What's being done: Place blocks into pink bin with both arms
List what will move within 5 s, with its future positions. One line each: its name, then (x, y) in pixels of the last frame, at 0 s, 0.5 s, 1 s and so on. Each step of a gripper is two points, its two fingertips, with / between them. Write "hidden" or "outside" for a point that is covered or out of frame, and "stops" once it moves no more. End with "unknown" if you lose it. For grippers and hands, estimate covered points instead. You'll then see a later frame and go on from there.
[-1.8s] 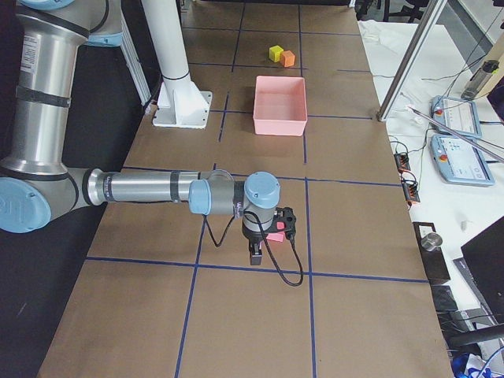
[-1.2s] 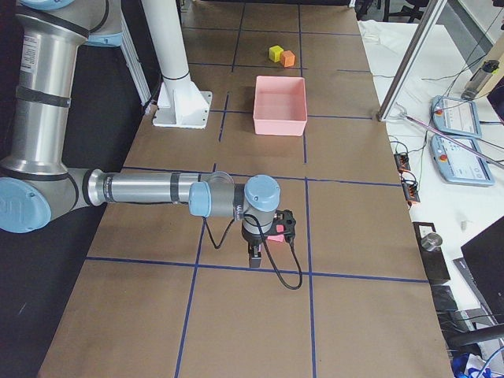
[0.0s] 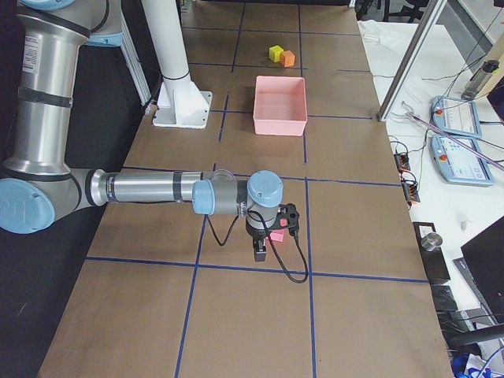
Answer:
yellow block: (276, 54) (276, 54) (276, 54) (276, 54) (276, 54) (276, 54) (276, 54) (276, 54) (277, 55) (277, 56) (274, 82)
robot's left gripper: outside (284, 1)/(283, 7) (287, 18)/(283, 23) (284, 36)/(274, 41) (283, 45)/(272, 50) (283, 47)/(271, 52) (279, 51)/(269, 56) (276, 52)/(269, 55) (278, 47)/(273, 50) (278, 61)/(276, 64) (275, 82)/(273, 86)
robot's right gripper: (255, 230)/(257, 257) (256, 227)/(260, 254) (255, 226)/(259, 252) (255, 225)/(259, 251) (255, 225)/(259, 250) (255, 225)/(259, 250) (255, 224)/(259, 250) (256, 214)/(263, 238) (266, 190)/(271, 212) (265, 179)/(271, 199) (265, 175)/(271, 193)

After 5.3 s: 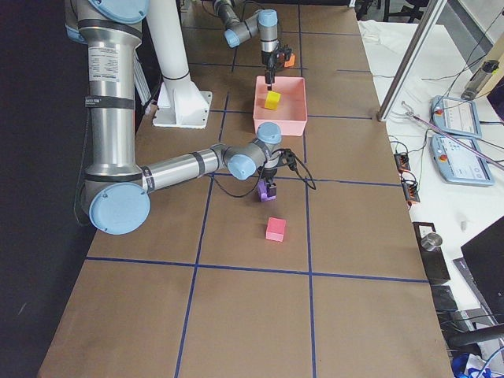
purple block: (266, 191) (266, 191) (270, 158) (274, 125) (273, 121) (273, 118) (274, 118) (275, 119) (277, 121) hidden hidden
robot's left gripper: (274, 85)/(272, 91) (274, 80)/(271, 87) (277, 64)/(272, 72) (286, 46)/(278, 55) (297, 35)/(287, 42) (300, 42)/(289, 47) (298, 50)/(287, 54) (296, 52)/(284, 55) (292, 56)/(280, 58) (293, 58)/(282, 61) (291, 58)/(285, 60)
robot's right gripper: (263, 178)/(270, 195) (262, 182)/(267, 196) (265, 167)/(270, 178) (270, 112)/(272, 123) (269, 95)/(268, 105) (269, 98)/(268, 110) (267, 95)/(267, 110) (270, 96)/(269, 111) (272, 99)/(271, 114) (274, 117)/(275, 133) (277, 147)/(281, 165)

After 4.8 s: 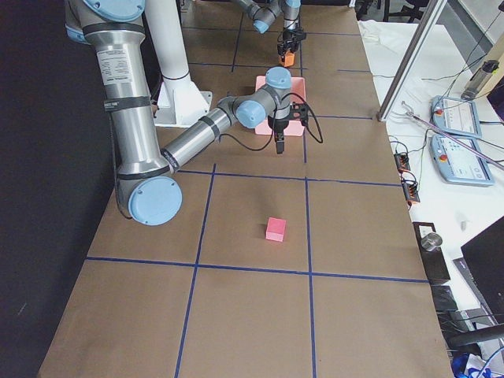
orange block: (287, 58) (287, 60) (287, 67) (289, 86) (291, 106) stops
pink block: (276, 229) (276, 229) (276, 229) (276, 229) (276, 229) (276, 229) (276, 229) (276, 229) (278, 189) (280, 148) (274, 106)
robot's left gripper: (291, 59)/(284, 61) (294, 56)/(289, 59) (289, 69)/(285, 71) (283, 80)/(279, 84) (284, 79)/(278, 84) (283, 80)/(277, 85) (282, 82)/(276, 87) (284, 76)/(277, 80) (289, 59)/(282, 63) (289, 44)/(281, 50) (288, 32)/(279, 39)
robot's right gripper: (277, 136)/(279, 153) (279, 172)/(287, 191) (279, 201)/(290, 221) (275, 216)/(282, 238) (280, 218)/(280, 240) (281, 217)/(279, 238) (280, 215)/(278, 236) (276, 216)/(275, 236) (278, 210)/(277, 223) (285, 154)/(284, 167) (277, 103)/(274, 115)

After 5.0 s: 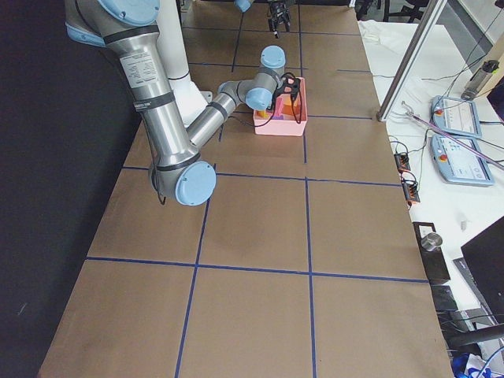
pink block: (274, 106) (266, 106) (264, 114) hidden hidden hidden hidden (264, 117) stops
robot's left gripper: (288, 32)/(279, 39) (289, 30)/(279, 37) (289, 30)/(279, 37) (286, 25)/(276, 32) (286, 9)/(277, 16) outside outside outside outside stops
robot's right gripper: (277, 103)/(274, 115) (264, 98)/(261, 108) (263, 96)/(259, 111) (269, 99)/(265, 116) (273, 123)/(271, 142) (264, 158)/(265, 179) (255, 189)/(259, 212) (251, 220)/(256, 245) (246, 232)/(251, 259) (245, 234)/(250, 261) (242, 235)/(246, 262)

